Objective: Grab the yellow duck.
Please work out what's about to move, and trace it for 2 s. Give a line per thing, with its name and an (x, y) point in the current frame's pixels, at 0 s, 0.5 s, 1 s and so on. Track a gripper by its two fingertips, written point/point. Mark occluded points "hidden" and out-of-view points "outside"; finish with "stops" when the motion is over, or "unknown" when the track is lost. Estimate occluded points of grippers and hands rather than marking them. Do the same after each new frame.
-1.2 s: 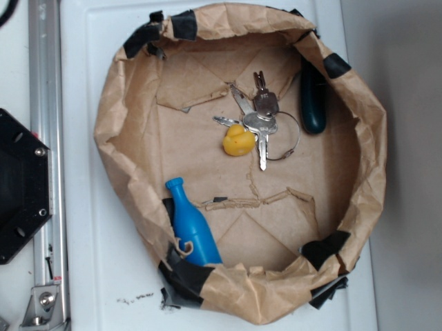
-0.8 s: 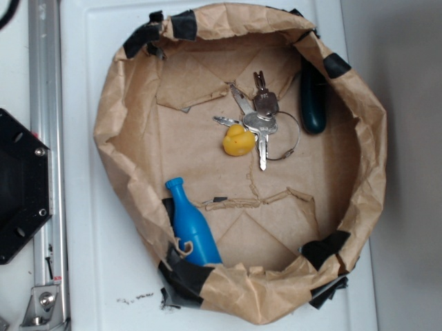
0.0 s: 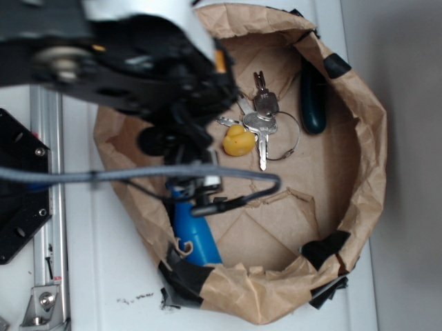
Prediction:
robot's right gripper: (184, 54)/(206, 133) (230, 56)/(239, 122) (222, 34)/(229, 97) (234, 45)/(241, 107) (252, 104)/(254, 165)

